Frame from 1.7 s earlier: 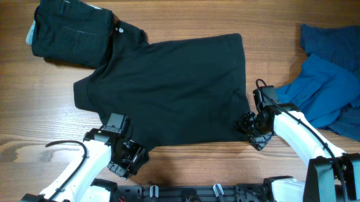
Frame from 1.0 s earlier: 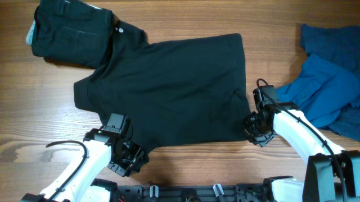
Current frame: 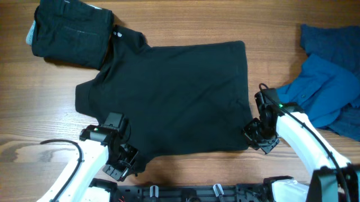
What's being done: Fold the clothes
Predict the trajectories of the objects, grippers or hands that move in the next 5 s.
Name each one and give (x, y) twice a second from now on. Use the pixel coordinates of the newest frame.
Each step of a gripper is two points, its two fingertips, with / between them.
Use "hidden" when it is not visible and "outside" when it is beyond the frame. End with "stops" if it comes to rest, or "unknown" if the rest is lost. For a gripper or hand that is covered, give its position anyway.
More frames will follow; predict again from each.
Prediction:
black polo shirt: (168, 99) (169, 97) (169, 95) (169, 94) (169, 92) (170, 88) stops
robot's left gripper: (134, 172)/(134, 172) (130, 157)/(130, 157) (127, 148)/(128, 147) (127, 142)/(127, 142) (129, 132)/(129, 131) (121, 122)/(121, 121) (120, 115)/(124, 110) (112, 114)/(130, 98) (98, 100)/(124, 83) (81, 124)/(107, 103) (69, 138)/(88, 111)
robot's right gripper: (249, 145)/(249, 146) (251, 143)/(251, 143) (250, 139)/(250, 139) (250, 139)/(250, 139) (248, 132)/(248, 132) (246, 119)/(246, 119) (244, 117)/(244, 118) (235, 105)/(253, 121) (231, 95)/(254, 107) (177, 113)/(195, 109) (147, 123)/(164, 117)

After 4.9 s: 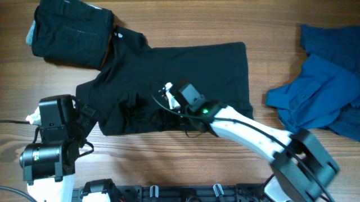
robot's left gripper: (69, 136)/(89, 109) (70, 140)/(90, 113) (70, 141)/(90, 114) (70, 141)/(90, 114) (70, 141)/(90, 114) (70, 141)/(90, 114) (53, 152)/(67, 120) (49, 159)/(60, 126) stops
robot's right gripper: (150, 123)/(167, 118) (129, 113)/(148, 104) (136, 119)/(150, 111) (129, 121)/(142, 112) (126, 118)/(139, 109) (125, 119)/(137, 109) (125, 119)/(138, 110) (128, 118)/(137, 112) (133, 116)/(134, 115) (138, 114)/(143, 110) (133, 119)/(140, 114)

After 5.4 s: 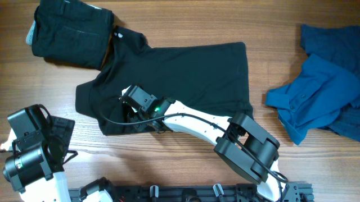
robot's left gripper: (51, 159)/(62, 127) (51, 159)/(62, 127) (51, 159)/(62, 127) (51, 159)/(62, 127) (52, 160)/(62, 127) (60, 152)/(75, 122) (87, 138)/(109, 119) (122, 129)/(147, 118) (129, 123)/(152, 113) (122, 121)/(145, 113) (127, 115)/(141, 110)
robot's right gripper: (132, 119)/(139, 113) (136, 118)/(139, 116) (131, 111)/(131, 111) (134, 109)/(135, 108) (144, 99)/(147, 97) (142, 110)/(163, 99) (184, 81)/(213, 84) (199, 103)/(226, 106) (205, 113)/(227, 116) (209, 122)/(216, 123) (217, 118)/(217, 118)

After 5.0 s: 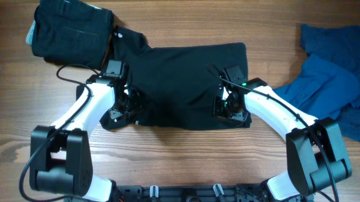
robot's left gripper: (127, 115)/(141, 110) (134, 109)/(134, 109) (130, 118)/(130, 118) (117, 124)/(117, 124) (113, 123)/(113, 123) (111, 116)/(111, 116) (93, 92)/(117, 76) (119, 56)/(144, 45) (127, 46)/(149, 36) (128, 37)/(148, 27) (129, 45)/(146, 32)
robot's right gripper: (217, 118)/(217, 118) (218, 117)/(218, 117) (219, 118)/(219, 119) (225, 116)/(225, 116) (232, 120)/(232, 120) (234, 120)/(243, 124) (228, 83)/(254, 90) (219, 47)/(243, 52) (228, 31)/(250, 38) (229, 41)/(250, 48) (228, 43)/(249, 51)

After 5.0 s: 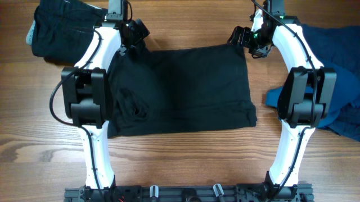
black polo shirt: (168, 89) (168, 89) (168, 89) (168, 89) (168, 89) (168, 89) (168, 90) (168, 90) (168, 92) (168, 95) (167, 98)
robot's left gripper: (129, 45)/(146, 32) (131, 44)/(137, 40) (133, 44)/(135, 42) (133, 44)/(134, 43) (133, 44)/(134, 44) (133, 45)/(135, 44) (133, 46)/(134, 45) (134, 47)/(134, 47) (130, 41)/(130, 41) (130, 52)/(130, 52) (125, 60)/(125, 60)
robot's right gripper: (228, 43)/(249, 51) (228, 46)/(244, 52) (229, 38)/(247, 44) (228, 40)/(245, 46) (237, 44)/(246, 48) (233, 42)/(243, 46) (230, 45)/(237, 48) (237, 50)/(237, 50) (243, 53)/(244, 53) (246, 58)/(246, 58) (249, 63)/(250, 63)

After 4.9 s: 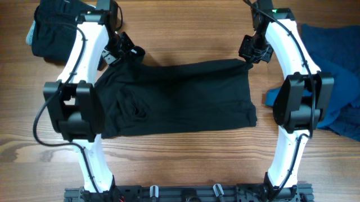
black polo shirt: (168, 97) (167, 100) (166, 103) stops
robot's left gripper: (128, 59)/(128, 59) (120, 68)/(120, 68) (115, 75)/(116, 75) (112, 83)/(112, 83) (103, 85)/(117, 80) (101, 80)/(114, 74) (93, 79)/(113, 71) (59, 98)/(95, 77) (39, 109)/(55, 93) (33, 119)/(50, 100) (32, 120)/(51, 99)
robot's right gripper: (249, 61)/(249, 61) (249, 67)/(249, 67) (244, 76)/(244, 76) (246, 84)/(246, 84) (237, 84)/(253, 85) (235, 72)/(251, 74) (219, 75)/(234, 76) (167, 63)/(176, 63) (128, 73)/(128, 73) (129, 70)/(129, 70) (130, 78)/(130, 78)

